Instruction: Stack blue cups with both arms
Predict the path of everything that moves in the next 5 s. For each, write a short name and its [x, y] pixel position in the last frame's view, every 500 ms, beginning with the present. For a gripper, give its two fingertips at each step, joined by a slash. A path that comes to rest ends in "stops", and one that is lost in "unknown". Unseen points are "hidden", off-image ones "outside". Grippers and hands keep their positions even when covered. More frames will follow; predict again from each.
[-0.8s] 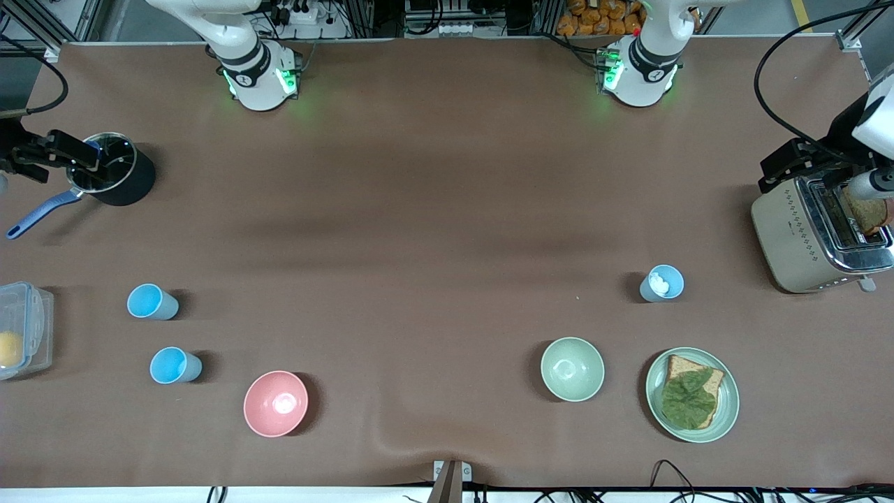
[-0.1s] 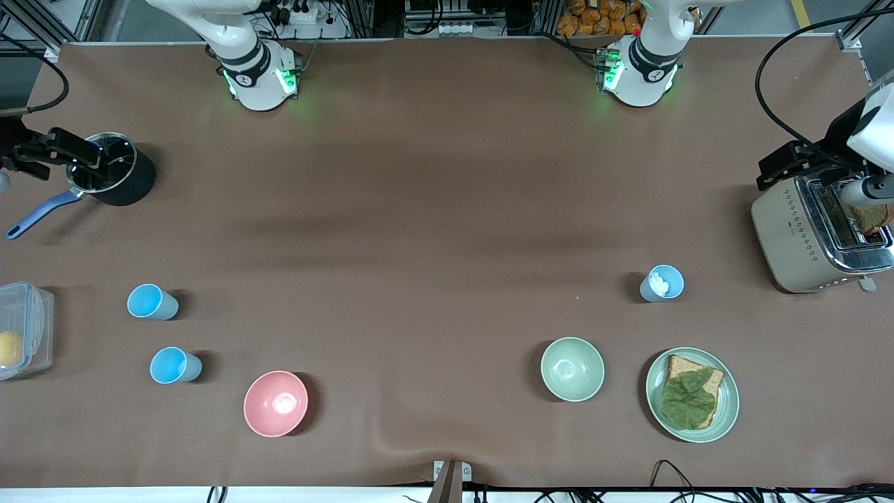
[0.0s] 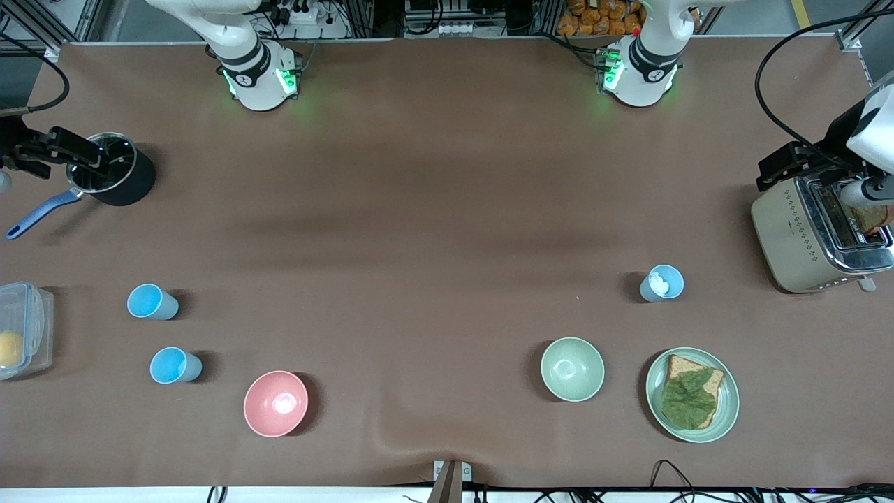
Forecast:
bright blue cup: [152, 302] [152, 302] [152, 302] [152, 302] [152, 302] [152, 302] [154, 301] [158, 297] [158, 293] [184, 280] [233, 246]
pale blue cup: [662, 284] [662, 284] [662, 284] [662, 284] [662, 284] [662, 284] [659, 284] [649, 284] [575, 267] [466, 224] [422, 199]
robot's left gripper: [760, 187]/[819, 183] [748, 182]/[805, 178] [736, 218]/[784, 212] [715, 253]/[757, 248] [698, 277]/[737, 272] [672, 280]/[711, 277] [666, 286]/[696, 284] [665, 286]/[669, 286] [600, 278]/[601, 278] [461, 218]/[462, 218] [429, 194]/[432, 194]
robot's right gripper: [52, 174]/[106, 171] [55, 180]/[105, 179] [100, 224]/[141, 224] [126, 262]/[167, 259] [117, 290]/[156, 276] [101, 307]/[138, 290] [118, 309]/[150, 295] [140, 305]/[145, 302] [138, 301]/[139, 300] [158, 291]/[159, 290] [215, 254]/[216, 253]

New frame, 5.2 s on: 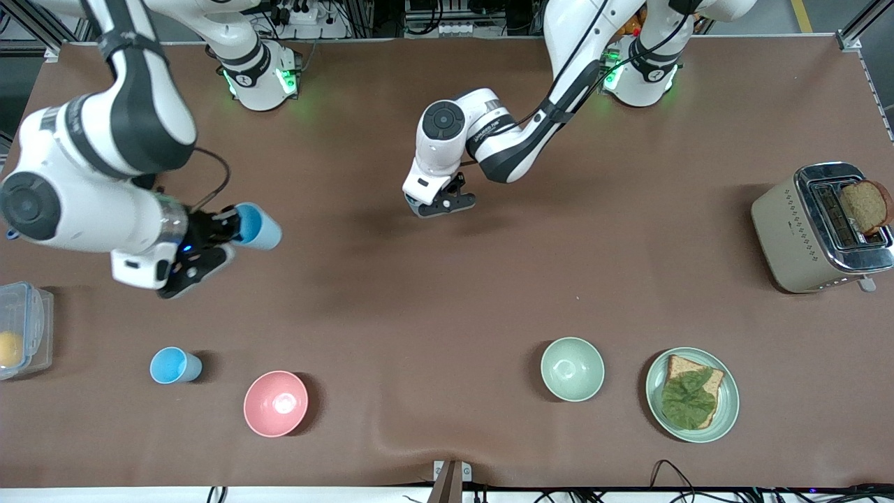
bright blue cup: [256, 226] [331, 181] [390, 160] [409, 172] [417, 177] [421, 178] [424, 179] [423, 184] stops
robot's left gripper: [423, 199]/[436, 196] [433, 192]/[476, 178] [601, 222]/[653, 210] [729, 212]/[790, 202] [753, 196]/[813, 186] [746, 188]/[805, 180] [736, 184]/[794, 182] [720, 187]/[778, 187] [724, 188]/[783, 188] [732, 185]/[791, 184] [724, 196]/[781, 196]
robot's right gripper: [238, 237]/[239, 236] [313, 189]/[315, 188] [376, 170]/[377, 169] [391, 179]/[392, 178] [403, 177]/[404, 177] [409, 174]/[410, 174] [409, 176]/[410, 176] [400, 176]/[419, 175] [373, 176]/[413, 176] [256, 236]/[297, 231] [149, 219]/[198, 211]

